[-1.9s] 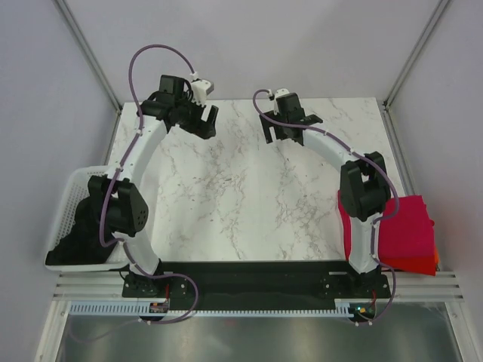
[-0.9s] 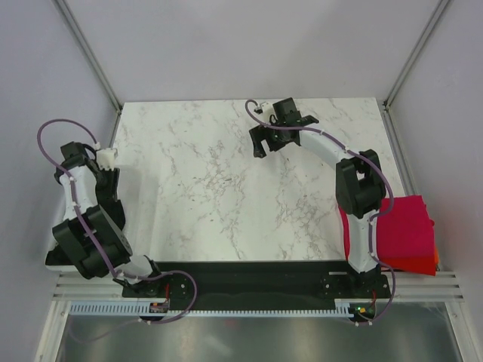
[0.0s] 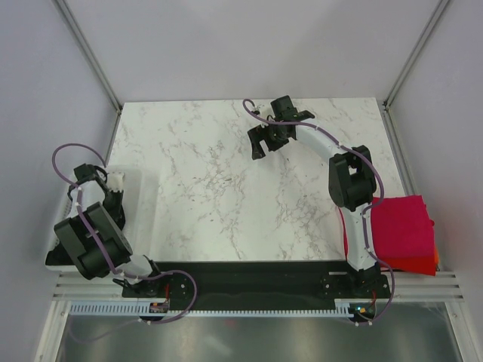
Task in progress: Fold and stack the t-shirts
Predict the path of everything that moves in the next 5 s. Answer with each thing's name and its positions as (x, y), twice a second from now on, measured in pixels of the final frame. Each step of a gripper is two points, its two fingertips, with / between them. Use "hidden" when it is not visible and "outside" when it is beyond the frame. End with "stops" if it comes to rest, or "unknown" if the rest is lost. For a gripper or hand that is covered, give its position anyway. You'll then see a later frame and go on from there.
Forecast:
black t-shirt: (88, 232) (101, 196) (134, 146) (204, 162) (242, 183) (243, 183) (243, 183) (240, 180) (240, 164) (245, 168) (247, 170)
robot's left gripper: (116, 222)/(116, 222) (81, 158)/(81, 158) (108, 92)/(108, 92) (208, 124)/(208, 124) (243, 149)/(243, 149) (211, 131)/(224, 136) (191, 145)/(205, 150) (187, 144)/(200, 149) (186, 142)/(199, 148) (190, 157)/(202, 162) (200, 177)/(209, 182)
robot's right gripper: (254, 158)/(269, 149) (248, 146)/(263, 134) (248, 115)/(266, 101) (273, 121)/(291, 103) (283, 169)/(293, 148) (262, 199)/(261, 179) (263, 213)/(261, 196) (262, 202)/(262, 202) (248, 95)/(248, 95) (255, 120)/(255, 120) (270, 123)/(270, 123)

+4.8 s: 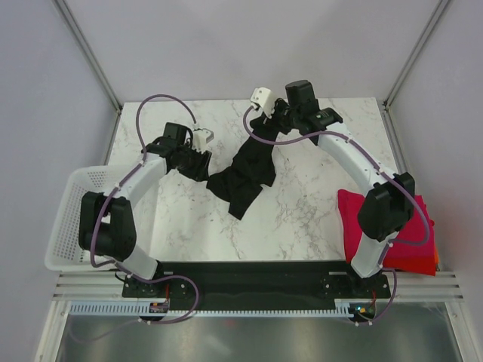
black t-shirt: (247, 170) (247, 170) (247, 172) (248, 172) (238, 163) (228, 167) (237, 178) (244, 184) stops
robot's left gripper: (198, 173)/(207, 178) (205, 182)/(214, 187) (221, 191)/(227, 196) (232, 190)/(232, 190) (208, 153)/(208, 153) (178, 156)/(178, 156) (184, 162)/(184, 162) (203, 158)/(203, 158) (212, 155)/(220, 162) (231, 174)/(238, 183) (223, 178)/(231, 187)
robot's right gripper: (271, 122)/(271, 122) (273, 127)/(273, 127) (281, 132)/(281, 132) (283, 136)/(283, 136) (287, 121)/(287, 121) (299, 119)/(299, 119) (300, 142)/(300, 142) (304, 149)/(304, 149) (293, 155)/(293, 155) stops

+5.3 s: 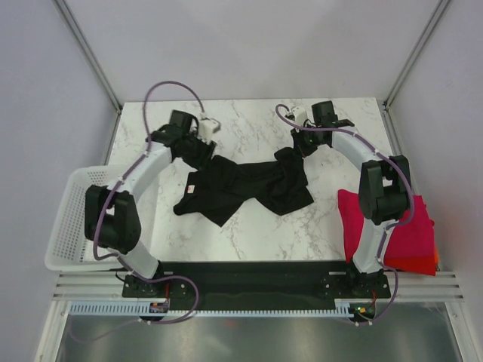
black t-shirt: (244, 186) (244, 186) (244, 186) (244, 186) (244, 186) (244, 186) (244, 186) (244, 186) (244, 183) (243, 175) (241, 172)
robot's left gripper: (201, 162)/(210, 168) (192, 181)/(197, 180) (192, 185)/(197, 184) (193, 185)/(198, 183) (198, 182)/(201, 181) (198, 179)/(202, 178) (198, 182)/(203, 181) (196, 184)/(201, 183) (199, 184)/(200, 183) (195, 170)/(195, 170) (177, 152)/(177, 152)
robot's right gripper: (294, 154)/(294, 154) (294, 153)/(294, 153) (294, 153)/(294, 153) (295, 153)/(295, 153) (296, 154)/(296, 154) (295, 154)/(295, 154) (295, 154)/(295, 154) (295, 154)/(295, 154) (295, 154)/(295, 154) (300, 152)/(300, 152) (309, 139)/(309, 139)

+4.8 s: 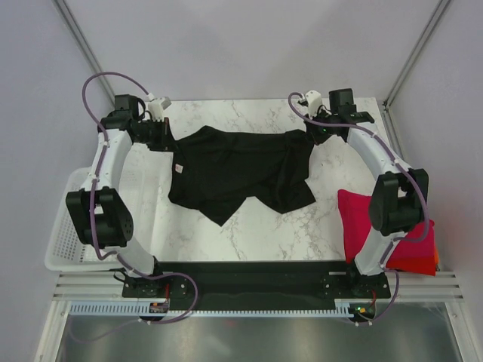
black t-shirt: (241, 169) (241, 178) (241, 180) (241, 180) (241, 180) (241, 180) (236, 172) stops
robot's left gripper: (180, 149)/(180, 149) (182, 161)/(182, 161) (188, 157)/(188, 157) (195, 161)/(195, 161) (198, 165)/(198, 165) (199, 165)/(199, 165) (183, 130)/(183, 130) (180, 122)/(180, 122) (201, 141)/(201, 141) (197, 146)/(197, 146) (197, 148)/(197, 148)
robot's right gripper: (306, 138)/(306, 138) (308, 152)/(309, 152) (314, 146)/(319, 143) (298, 156)/(301, 155) (292, 157)/(297, 154) (296, 155)/(296, 155) (318, 103)/(318, 103) (319, 116)/(323, 112) (297, 142)/(301, 140) (291, 141)/(295, 138) (290, 142)/(295, 139)

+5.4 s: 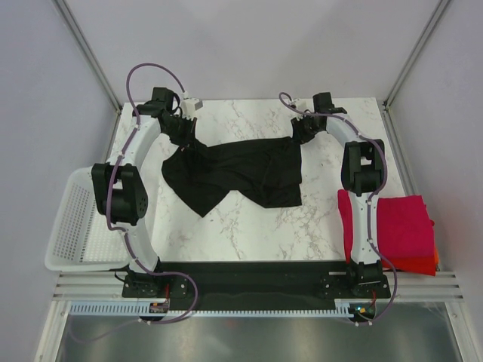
black t-shirt: (232, 171) (233, 169) (233, 167) (234, 169) (235, 170) (240, 158) (237, 135) (249, 133) (259, 170) (259, 210) (260, 211)
robot's left gripper: (197, 148)/(197, 148) (190, 138)/(190, 138) (188, 128)/(188, 128) (192, 140)/(192, 140) (195, 146)/(195, 146) (190, 139)/(190, 139) (161, 105)/(161, 105) (139, 102)/(139, 102) (125, 134)/(125, 134) (176, 166)/(176, 166) (187, 162)/(187, 162)
robot's right gripper: (292, 143)/(292, 143) (303, 118)/(306, 116) (306, 127)/(310, 123) (298, 143)/(302, 139) (297, 136)/(297, 136) (301, 113)/(301, 113) (345, 58)/(345, 58) (388, 67)/(388, 67) (411, 102)/(411, 102) (357, 133)/(357, 133) (336, 136)/(336, 136)

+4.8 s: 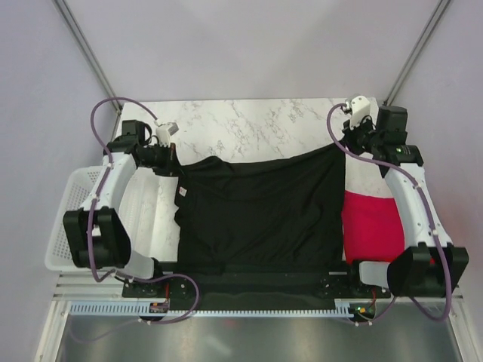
black t-shirt: (261, 213) (258, 207) (257, 204) (257, 204) (257, 204) (257, 204) (257, 204) (257, 203) stops
robot's left gripper: (185, 174)/(185, 174) (184, 152)/(190, 152) (187, 160)/(190, 160) (198, 169)/(202, 169) (192, 166)/(198, 166) (191, 168)/(196, 168) (194, 170)/(197, 170) (195, 170)/(195, 170) (190, 155)/(190, 155) (188, 158)/(193, 159) (189, 163)/(194, 164)
robot's right gripper: (342, 140)/(342, 140) (329, 125)/(329, 125) (314, 123)/(314, 123) (314, 125)/(314, 125) stops

